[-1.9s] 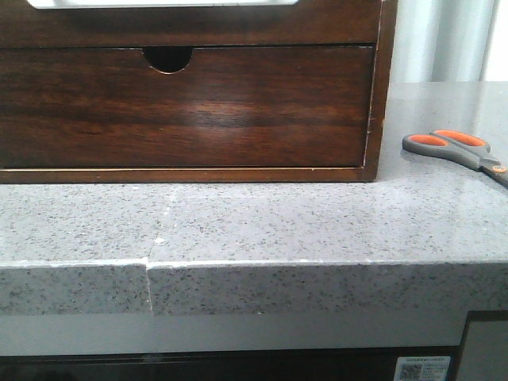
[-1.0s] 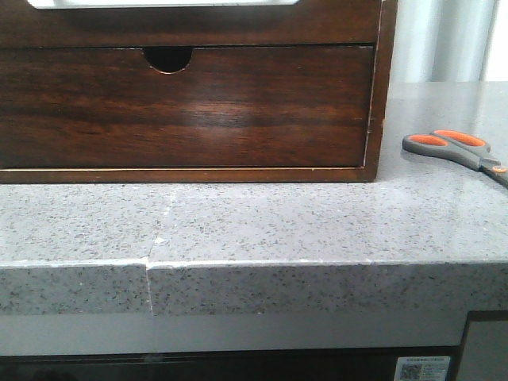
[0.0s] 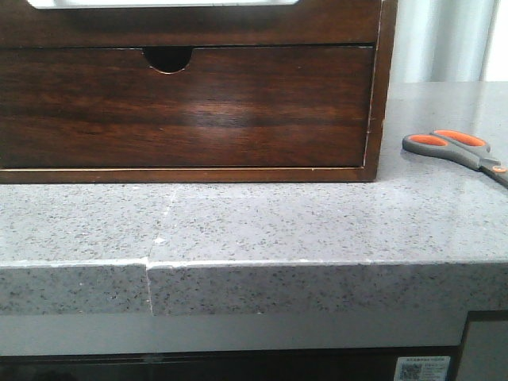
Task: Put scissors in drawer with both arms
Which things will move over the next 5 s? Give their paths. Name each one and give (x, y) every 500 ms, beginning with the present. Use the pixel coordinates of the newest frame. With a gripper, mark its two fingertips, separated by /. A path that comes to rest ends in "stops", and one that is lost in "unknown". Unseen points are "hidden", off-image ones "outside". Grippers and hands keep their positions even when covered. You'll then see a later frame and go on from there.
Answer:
left gripper: outside outside outside outside outside outside outside outside (79, 22)/(71, 30) (90, 13)/(82, 20) (106, 0)/(96, 6)

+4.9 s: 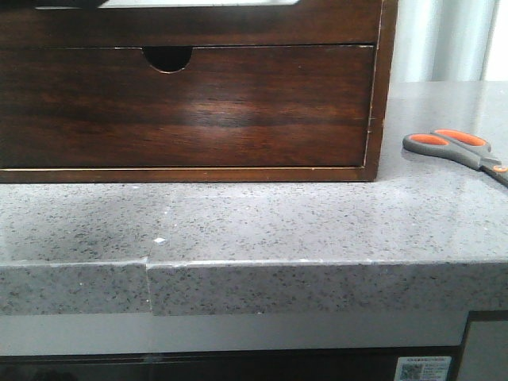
dark wooden drawer with white inset: (184, 22) (184, 22) (191, 24) (200, 28) (206, 30) stops
left gripper: (106, 0)/(97, 6) (105, 0)/(94, 6) (76, 0)/(68, 3) (53, 0)/(44, 5) (56, 1)/(47, 10) outside outside outside outside outside outside
right gripper: outside outside outside outside outside outside outside outside outside (468, 160)/(474, 143) (466, 172)/(472, 155)

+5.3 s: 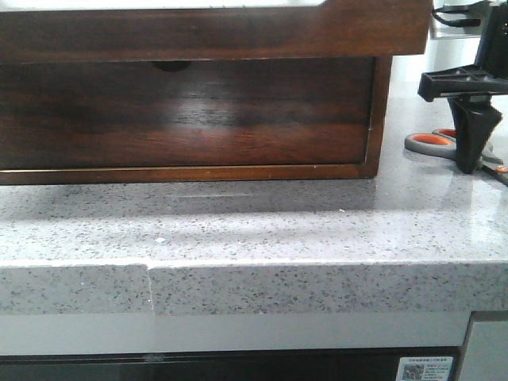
right gripper: (466, 172)/(472, 157) (475, 82)/(480, 72) (483, 8)/(487, 2) outside outside outside outside outside outside outside outside

